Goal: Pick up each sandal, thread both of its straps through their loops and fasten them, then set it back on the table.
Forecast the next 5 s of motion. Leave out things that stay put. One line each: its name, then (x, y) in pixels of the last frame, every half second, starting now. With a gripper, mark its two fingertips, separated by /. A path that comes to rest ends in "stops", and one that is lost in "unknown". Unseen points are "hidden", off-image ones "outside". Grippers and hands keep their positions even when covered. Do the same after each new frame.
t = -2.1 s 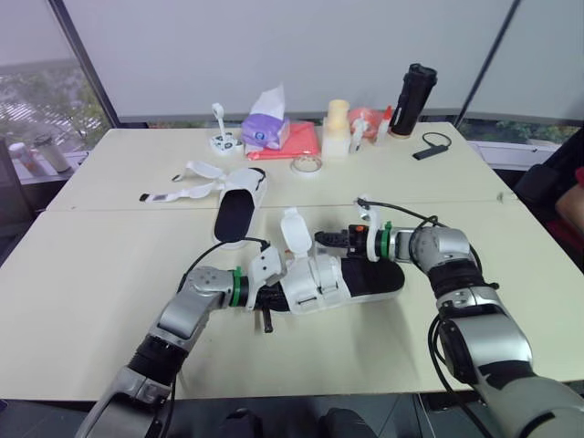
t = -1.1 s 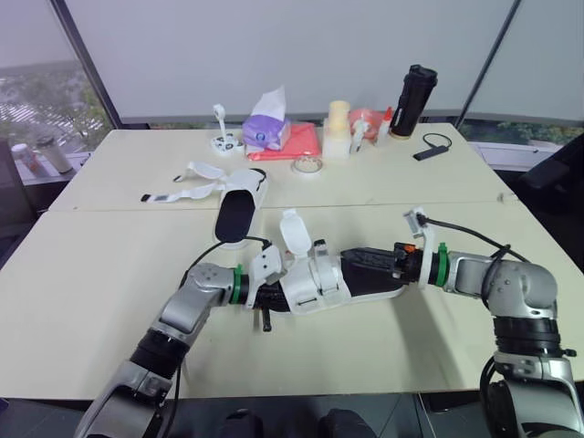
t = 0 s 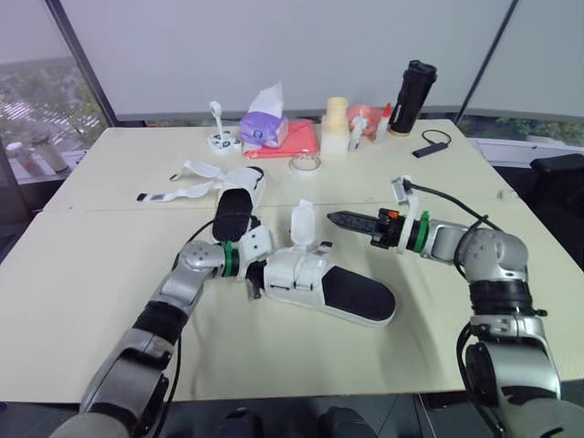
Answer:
right gripper: (327, 215)/(331, 220) (309, 215)/(320, 223) (293, 199)/(299, 215) (294, 194)/(299, 199) (291, 202)/(295, 209) (284, 237)/(284, 265) (304, 298)/(308, 282) (301, 335)/(314, 305) (281, 333)/(296, 317) (270, 319)/(277, 317) (278, 272)/(282, 274)

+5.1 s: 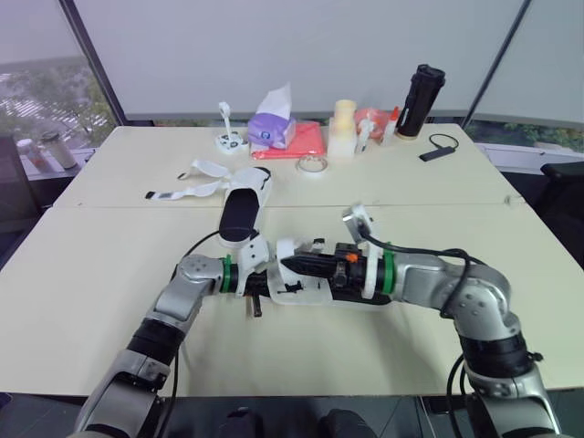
left gripper: (288, 280)/(287, 287) (287, 281)/(285, 287) (281, 282)/(279, 288) stops
right gripper: (280, 261)/(285, 263) (273, 261)/(277, 264) (277, 268)/(282, 270) (280, 271)/(285, 273) (275, 272)/(279, 274) (278, 276)/(283, 277) (276, 274)/(281, 276) (275, 273)/(279, 275) (278, 266)/(283, 269) (278, 281)/(283, 282) (281, 265)/(286, 267)

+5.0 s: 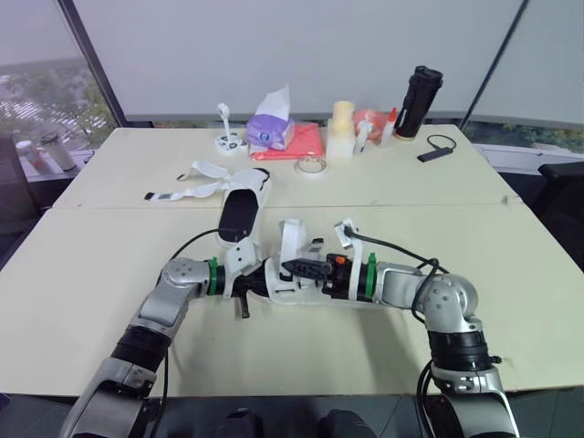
right gripper: (281, 265)/(286, 267) (282, 276)/(287, 277) (281, 282)/(285, 280) (278, 289)/(285, 283) (275, 289)/(291, 274) (277, 273)/(290, 264) (281, 275)/(291, 269) (285, 277)/(291, 274) stops

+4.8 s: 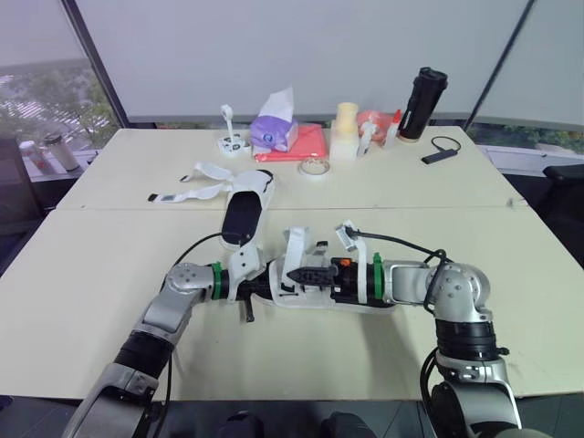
right gripper: (287, 275)/(291, 276) (287, 277)/(292, 279) (287, 283)/(291, 283) (287, 290)/(291, 288) (290, 290)/(293, 287) (297, 289)/(300, 287) (287, 291)/(291, 288) (282, 280)/(297, 270) (274, 275)/(294, 266) (277, 274)/(283, 275) (281, 272)/(286, 274)

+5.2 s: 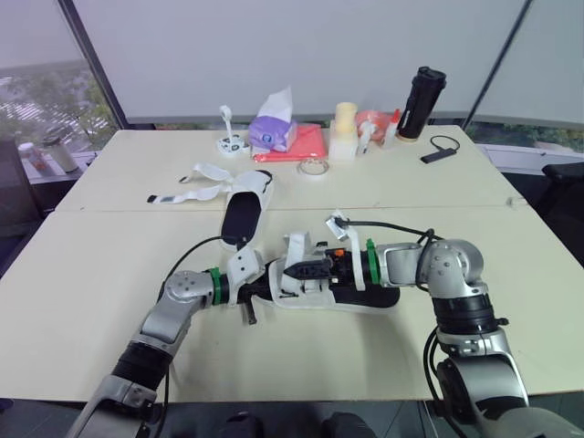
right gripper: (283, 271)/(287, 273) (283, 266)/(287, 267) (288, 252)/(292, 251) (278, 261)/(283, 262) (278, 269)/(283, 270) (282, 271)/(287, 272) (281, 263)/(286, 264) (282, 269)/(286, 270) stops

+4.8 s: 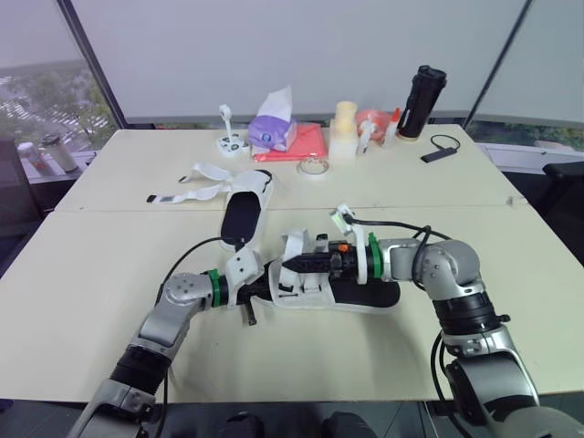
right gripper: (281, 264)/(286, 266) (283, 275)/(287, 276) (279, 269)/(284, 270) (280, 274)/(284, 275) (279, 280)/(283, 281) (280, 280)/(284, 280) (282, 281)/(286, 280) (284, 292)/(288, 289) (285, 289)/(288, 287) (288, 290)/(291, 287) (294, 288)/(297, 286)

